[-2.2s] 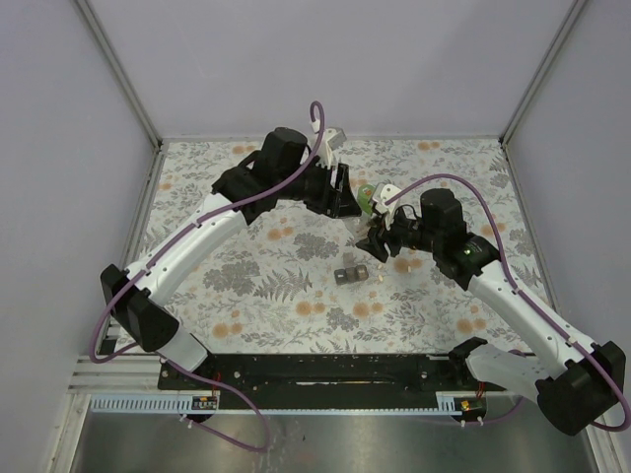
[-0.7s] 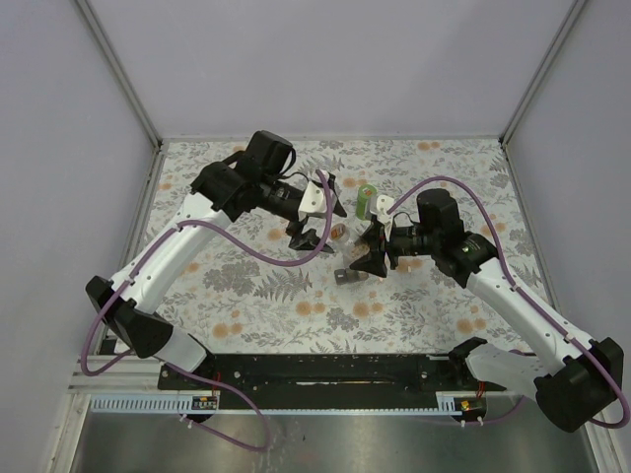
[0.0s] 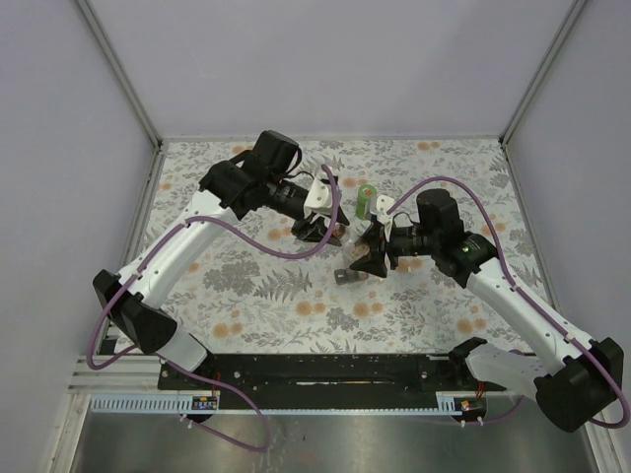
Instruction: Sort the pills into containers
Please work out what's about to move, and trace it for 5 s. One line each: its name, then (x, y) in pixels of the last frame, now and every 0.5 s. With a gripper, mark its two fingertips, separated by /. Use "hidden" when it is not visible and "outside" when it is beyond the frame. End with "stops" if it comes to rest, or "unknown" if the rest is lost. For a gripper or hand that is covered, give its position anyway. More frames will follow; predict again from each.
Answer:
clear pill bottle: (352, 244) (356, 240) (358, 235) (359, 230) (359, 230) (357, 232) (353, 242) (353, 243) (355, 239) (358, 233) (361, 228)
bottle cap with orange label: (339, 232) (344, 227) hidden hidden hidden (343, 217) (340, 229) (341, 230) hidden hidden hidden
robot's left gripper: (349, 226)/(343, 244) (353, 222)/(351, 237) (348, 211)/(353, 223) (346, 208)/(355, 214) (343, 205)/(365, 217) (335, 192)/(340, 230) (347, 213)/(331, 252) (350, 222)/(338, 248) (352, 222)/(346, 238) (351, 211)/(354, 225) (351, 207)/(359, 213)
robot's right gripper: (350, 266)/(353, 245) (352, 262)/(356, 242) (354, 252)/(361, 232) (356, 246)/(364, 227) (356, 245)/(364, 225) (353, 252)/(360, 232) (351, 263)/(354, 242) (351, 264)/(354, 243) (352, 260)/(356, 240) (355, 250)/(363, 230) (357, 243)/(366, 224)

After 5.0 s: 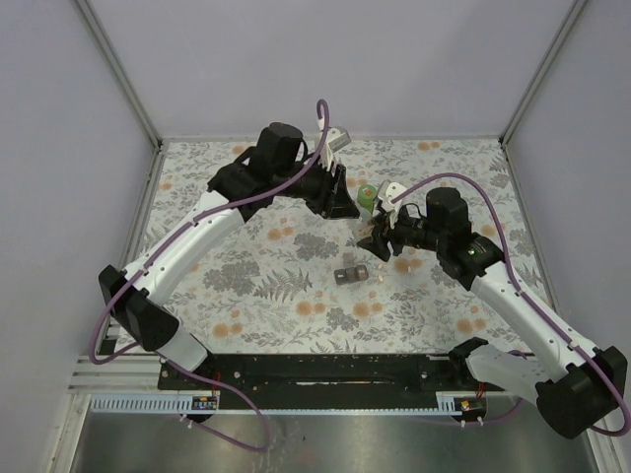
clear pill bottle: (361, 228) (361, 228) (360, 229) (356, 236) (355, 243) (355, 242) (357, 238) stops
robot's left gripper: (351, 206)/(359, 213) (347, 206)/(363, 212) (338, 200)/(360, 219) (343, 210)/(335, 252) (353, 220)/(339, 256) (351, 229)/(346, 243) (354, 221)/(353, 235) (346, 211)/(353, 221) (339, 202)/(346, 211) (304, 214)/(312, 223) (296, 237)/(304, 245)
robot's right gripper: (357, 243)/(366, 224) (357, 243)/(366, 224) (356, 244)/(364, 224) (351, 260)/(356, 240) (351, 266)/(354, 245) (352, 267)/(354, 247) (353, 263)/(357, 243) (354, 257)/(359, 236) (354, 256)/(360, 236) (355, 254)/(361, 234) (359, 259)/(365, 239)

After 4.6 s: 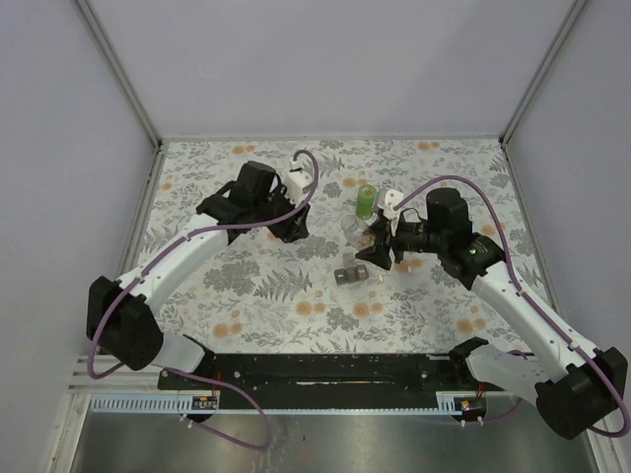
clear pill bottle: (358, 233) (361, 237) (361, 238) (361, 238) (361, 238) (362, 242) (369, 256) (375, 269) (374, 268) stops
robot's left gripper: (299, 225)/(307, 234) (295, 237)/(303, 246) (297, 228)/(305, 236) (300, 228)/(309, 235) (297, 225)/(313, 238) (293, 208)/(313, 224) (295, 208)/(314, 224) (318, 220)/(329, 232) (336, 241)/(344, 249) (339, 249)/(346, 257) (343, 249)/(350, 256)
robot's right gripper: (356, 254)/(362, 234) (359, 260)/(365, 239) (359, 261)/(365, 241) (359, 262)/(365, 241) (359, 262)/(365, 241) (360, 265)/(366, 245) (370, 276)/(376, 257) (381, 292)/(386, 274) (388, 297)/(393, 279) (387, 291)/(393, 274) (388, 290)/(395, 274)

